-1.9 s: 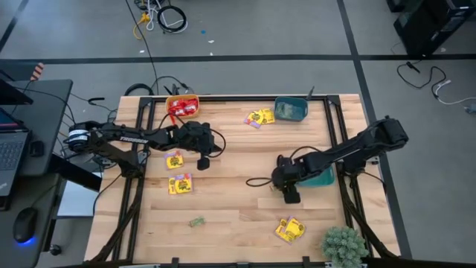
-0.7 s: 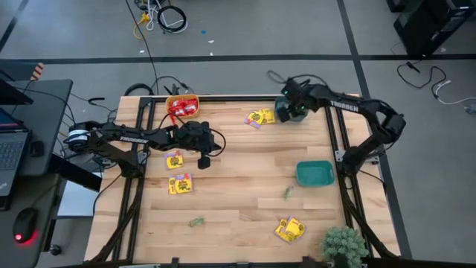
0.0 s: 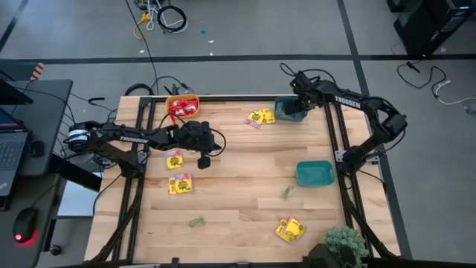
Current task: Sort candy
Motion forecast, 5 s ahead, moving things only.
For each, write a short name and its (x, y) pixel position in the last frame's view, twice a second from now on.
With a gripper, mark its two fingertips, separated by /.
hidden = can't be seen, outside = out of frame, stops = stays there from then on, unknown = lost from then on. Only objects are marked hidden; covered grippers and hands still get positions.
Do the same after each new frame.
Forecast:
robot's left gripper: (221, 148)/(221, 148) (221, 148)/(221, 148) (221, 148)/(221, 148) (220, 148)/(220, 148) (219, 147)/(219, 147) (218, 148)/(218, 148) (218, 148)/(218, 148) (218, 147)/(218, 147) (218, 147)/(218, 147) (215, 149)/(215, 149) (206, 177)/(206, 177)
robot's right gripper: (295, 109)/(300, 108) (293, 155)/(294, 149) (291, 192)/(286, 182) (290, 198)/(285, 190) (281, 189)/(281, 189) (280, 198)/(277, 191) (287, 197)/(285, 193) (271, 180)/(271, 179) (282, 117)/(282, 116) (287, 112)/(290, 110) (274, 118)/(274, 118)

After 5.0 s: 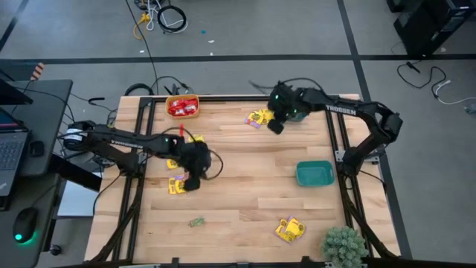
green wrapped candy: (196, 222) (196, 222) hidden hidden hidden (215, 201) (218, 198) (227, 189) (234, 184) hidden hidden
robot's left gripper: (206, 177)/(206, 177) (193, 200)/(193, 201) (191, 225)/(191, 231) (198, 221)/(198, 225) (208, 208)/(208, 208) (209, 201)/(209, 201) (210, 205)/(210, 205) (227, 192)/(227, 192) (224, 180)/(224, 180) (212, 173)/(212, 173) (213, 174)/(213, 174)
robot's right gripper: (274, 118)/(274, 118) (253, 141)/(253, 141) (249, 150)/(249, 150) (248, 156)/(248, 156) (248, 155)/(248, 155) (243, 177)/(243, 176) (234, 184)/(234, 181) (234, 189)/(235, 180) (236, 189)/(236, 179) (232, 184)/(232, 182) (239, 159)/(239, 159)

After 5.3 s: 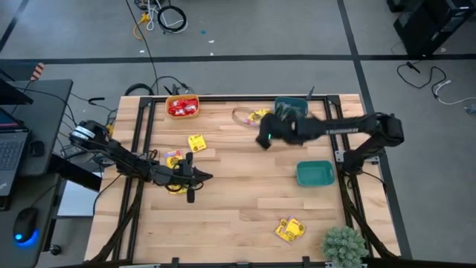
teal plastic bin: (315, 173) (315, 173) (315, 173) (315, 173) (315, 173) (302, 171) (272, 166) (248, 159) stops
robot's right gripper: (268, 123)/(268, 123) (283, 110)/(283, 110) (273, 115)/(275, 114) (280, 128)/(284, 123) (299, 165)/(299, 165) (289, 172)/(289, 172) (253, 165)/(253, 165) (231, 152)/(231, 150) (245, 123)/(247, 115) (253, 121)/(255, 115) (253, 126)/(255, 121)

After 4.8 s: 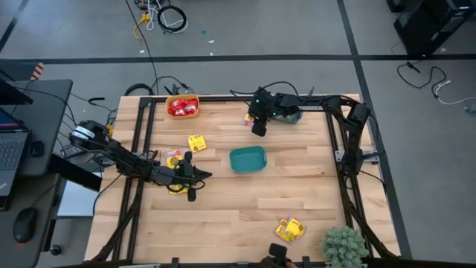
yellow candy packet: (251, 119) hidden hidden hidden hidden hidden hidden (242, 160) stops
robot's right gripper: (253, 123)/(255, 117) (254, 125)/(255, 122) (252, 126)/(252, 126) (251, 159)/(251, 159) (247, 161)/(247, 160) (242, 164)/(244, 157) (250, 123)/(253, 114) (256, 121)/(259, 115) (259, 121)/(259, 120) (252, 126)/(252, 126) (253, 122)/(256, 118)

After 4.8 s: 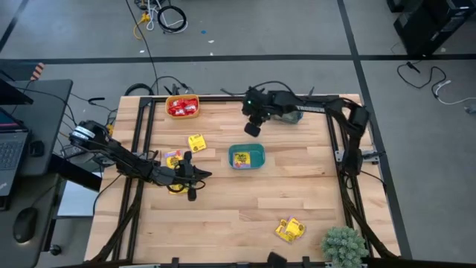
yellow candy packet: hidden (256, 115) hidden hidden hidden hidden hidden (252, 154) stops
robot's left gripper: (212, 174)/(212, 174) (212, 174)/(212, 174) (212, 174)/(212, 174) (212, 174)/(212, 174) (212, 174)/(212, 174) (212, 171)/(212, 171) (204, 160)/(204, 160) (202, 149)/(203, 155) (203, 146)/(204, 149) (215, 152)/(215, 152) (237, 156)/(237, 156)
robot's right gripper: (251, 121)/(252, 119) (255, 124)/(257, 120) (250, 120)/(250, 120) (249, 156)/(249, 156) (257, 156)/(257, 156) (257, 159)/(256, 152) (250, 161)/(250, 158) (250, 165)/(250, 160) (250, 165)/(250, 161) (265, 156)/(266, 154) (277, 146)/(278, 145)

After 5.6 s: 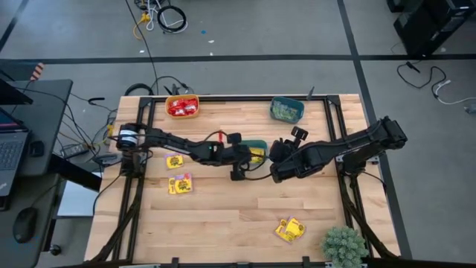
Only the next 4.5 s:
yellow candy packet: (286, 232) (286, 232) (286, 232) (286, 232) (286, 232) (286, 232) (286, 236) (286, 239) (286, 239) (289, 242)
robot's left gripper: (248, 155)/(248, 155) (247, 153)/(247, 158) (244, 155)/(244, 155) (227, 169)/(227, 169) (225, 173)/(225, 173) stops
robot's right gripper: (280, 146)/(280, 145) (279, 148)/(280, 146) (283, 156)/(283, 156) (284, 201)/(284, 200) (294, 218)/(296, 211) (293, 221)/(294, 216) (289, 224)/(289, 223) (275, 210)/(275, 210) (286, 227)/(285, 219) (286, 229)/(286, 229)

